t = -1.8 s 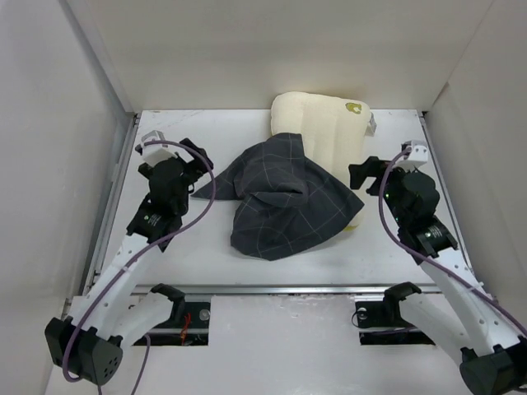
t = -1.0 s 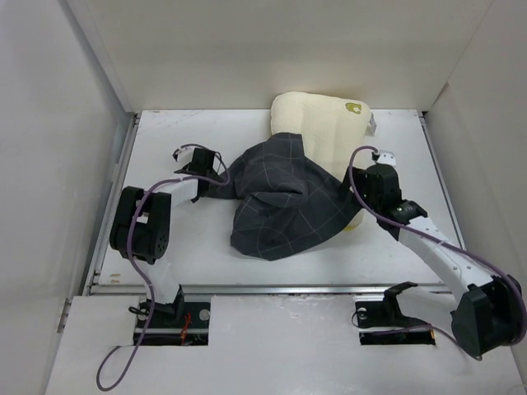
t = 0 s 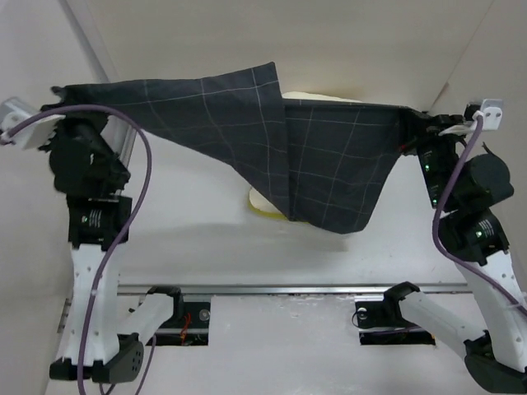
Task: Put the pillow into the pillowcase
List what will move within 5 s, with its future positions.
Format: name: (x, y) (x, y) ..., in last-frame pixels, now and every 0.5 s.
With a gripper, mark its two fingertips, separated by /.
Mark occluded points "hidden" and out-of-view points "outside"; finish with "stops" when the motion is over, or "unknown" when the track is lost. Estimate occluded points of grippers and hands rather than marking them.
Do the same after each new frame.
cream pillow: (319, 160) hidden (319, 160) (319, 160) (319, 160) (328, 164) (349, 174) (353, 176) stops
dark checked pillowcase: (278, 140) (256, 154) (243, 182) (241, 189) (241, 189) (229, 190) (204, 190) stops
robot's left gripper: (66, 92)/(67, 90) (31, 107)/(32, 105) (72, 119)/(91, 94) (178, 115)/(207, 102) (199, 173)/(224, 163) (185, 173)/(188, 171) (142, 175)/(159, 163) (215, 151)/(240, 147) (256, 166)/(268, 166) (261, 167)/(267, 167) (263, 168)/(264, 168)
robot's right gripper: (407, 105)/(407, 105) (369, 73)/(369, 73) (293, 110)/(306, 107) (345, 121)/(371, 127) (341, 162)/(359, 169) (351, 166)/(351, 166) (383, 178)/(397, 187) (358, 149)/(386, 156) (350, 161)/(377, 166) stops

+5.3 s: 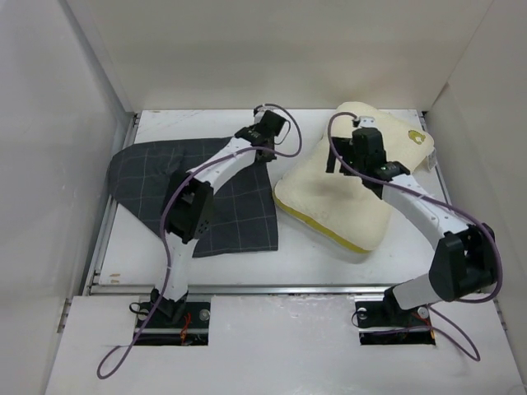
cream pillow: (353, 176) (353, 176) (354, 176) (341, 172) (338, 162) (339, 156) (340, 156) (340, 156) (336, 152) (327, 145) (321, 143)
dark checked pillowcase: (201, 193) (204, 192) (204, 191) (204, 191) (203, 188) (202, 185) (202, 184) (202, 184) (201, 181) (200, 178) (199, 178)
robot's left gripper: (262, 159)/(263, 159) (257, 154)/(258, 154) (254, 141)/(256, 141) (262, 144)/(263, 144) (261, 142)/(262, 142) (252, 146)/(280, 149) (239, 184)/(266, 184) (248, 187)/(255, 186) (257, 175)/(259, 175) (264, 181)/(266, 181) (265, 186)/(266, 186)
robot's right gripper: (329, 162)/(357, 164) (298, 170)/(323, 165) (300, 194)/(319, 186) (289, 169)/(289, 169) (272, 148)/(272, 148) (272, 140)/(287, 141) (295, 165)/(319, 161) (287, 186)/(311, 177) (286, 172)/(286, 172) (272, 156)/(272, 156) (265, 150)/(265, 150)

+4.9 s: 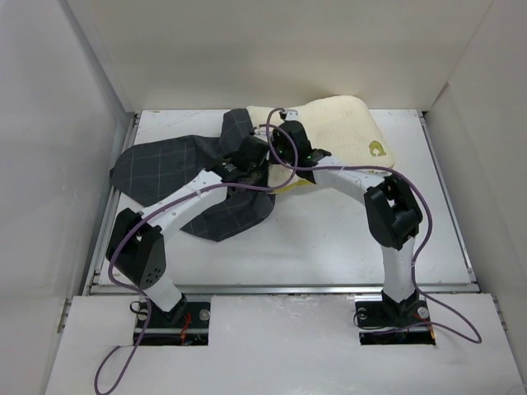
cream pillow: (321, 143) (319, 142) (320, 147) (319, 149) (319, 150) (319, 150) (322, 152) (323, 152) (323, 152) (322, 155) (323, 157)
dark checked pillowcase: (199, 178) (199, 177) (200, 178) (199, 179) (199, 180) (199, 180) (203, 179) (203, 180) (203, 180) (205, 180) (212, 171)
robot's left gripper: (265, 185)/(266, 185) (267, 187)/(270, 187) (249, 168)/(279, 168) (212, 136)/(237, 130) (224, 137)/(244, 133) (235, 136)/(236, 135) (257, 129)/(258, 129) (251, 136)/(269, 137) (250, 138)/(253, 138) (259, 134)/(260, 134) (277, 132)/(278, 132)
robot's right gripper: (266, 151)/(266, 151) (263, 150)/(263, 150) (264, 158)/(278, 161) (274, 138)/(294, 136) (263, 150)/(284, 143) (273, 150)/(273, 150) (259, 155)/(259, 155) (269, 159)/(284, 156) (287, 159)/(311, 154) (297, 160)/(297, 160) (296, 157)/(296, 157)

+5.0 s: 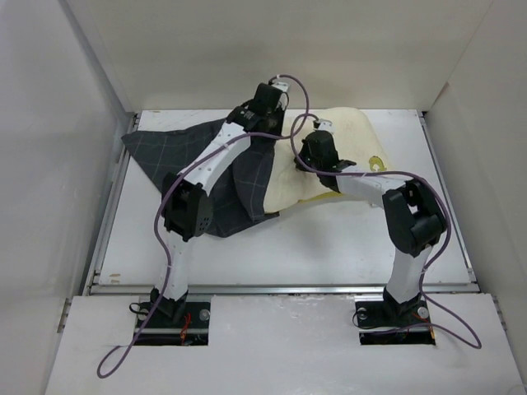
cream pillow: (323, 157) (323, 157) (323, 157) (323, 157) (320, 156) (316, 150) (319, 154) (319, 154) (319, 154) (318, 159) (315, 175)
robot's left gripper: (278, 135)/(279, 135) (268, 158)/(297, 161) (241, 197)/(273, 194) (247, 203)/(260, 200) (266, 198)/(267, 198) (283, 178)/(286, 178) (260, 178)/(291, 179) (230, 117)/(259, 113) (240, 132)/(263, 135) (253, 133)/(255, 133) (291, 119)/(293, 120)
robot's right gripper: (298, 157)/(298, 157) (305, 157)/(305, 157) (291, 156)/(312, 155) (273, 192)/(290, 178) (278, 178)/(278, 178) (271, 154)/(271, 154) (278, 166)/(293, 167) (291, 127)/(313, 118) (293, 142)/(311, 130) (306, 141)/(306, 141) (300, 145)/(300, 145)

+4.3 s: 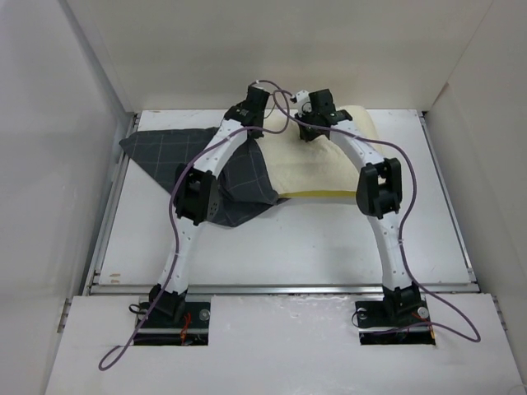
cream pillow: (319, 153) (316, 169) (313, 185) (310, 197) (310, 197) (308, 208) (306, 220) (341, 194) (341, 189) (331, 185) (326, 184)
dark checked pillowcase: (210, 166) (206, 165) (202, 163) (199, 162) (199, 160) (210, 160) (220, 160) (253, 201) (251, 198) (253, 160) (251, 143)
robot's left gripper: (250, 135)/(252, 135) (269, 122)/(271, 123) (298, 128)/(307, 131) (248, 124)/(274, 128) (243, 139)/(252, 141) (270, 135)/(271, 136) (291, 167)/(292, 168) (298, 179)/(325, 194) (265, 181)/(296, 187) (262, 164)/(287, 166) (242, 152)/(270, 155)
robot's right gripper: (303, 138)/(303, 138) (305, 143)/(305, 143) (302, 155)/(302, 155) (302, 159)/(302, 159) (304, 161)/(304, 161) (295, 159)/(295, 159) (307, 171)/(307, 171) (320, 162)/(320, 162) (324, 159)/(324, 159) (337, 154)/(339, 154) (299, 160)/(321, 148)

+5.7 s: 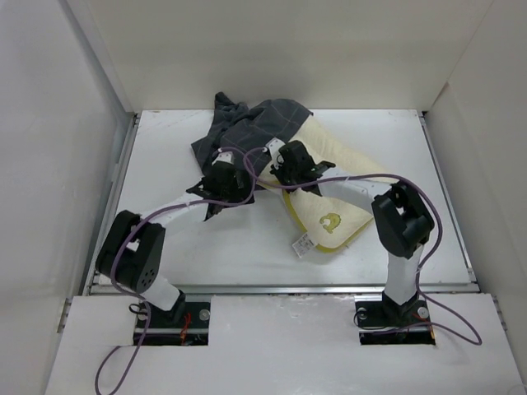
cream pillow: (326, 180) (324, 175) (317, 169) (313, 171) (315, 174) (317, 175) (315, 188) (309, 199) (311, 218) (320, 224) (324, 224)
dark checked pillowcase: (249, 142) (249, 139) (245, 146) (238, 151) (237, 152) (236, 152) (235, 154) (238, 156) (240, 173) (248, 178) (249, 183)
robot's left gripper: (224, 200)/(251, 196) (241, 170)/(247, 168) (276, 178)/(277, 178) (263, 198)/(286, 203) (246, 143)/(277, 143) (254, 134)/(280, 138) (254, 120)/(261, 120) (286, 126)/(287, 127) (298, 156)/(299, 157) (315, 167)/(317, 168) (308, 177)/(330, 190)
robot's right gripper: (284, 182)/(285, 182) (286, 171)/(286, 171) (280, 151)/(281, 151) (263, 166)/(277, 164) (312, 124)/(332, 119) (315, 147)/(327, 142) (319, 151)/(320, 150) (307, 154)/(308, 153) (312, 166)/(313, 165) (318, 166)/(319, 166) (321, 169)/(325, 169)

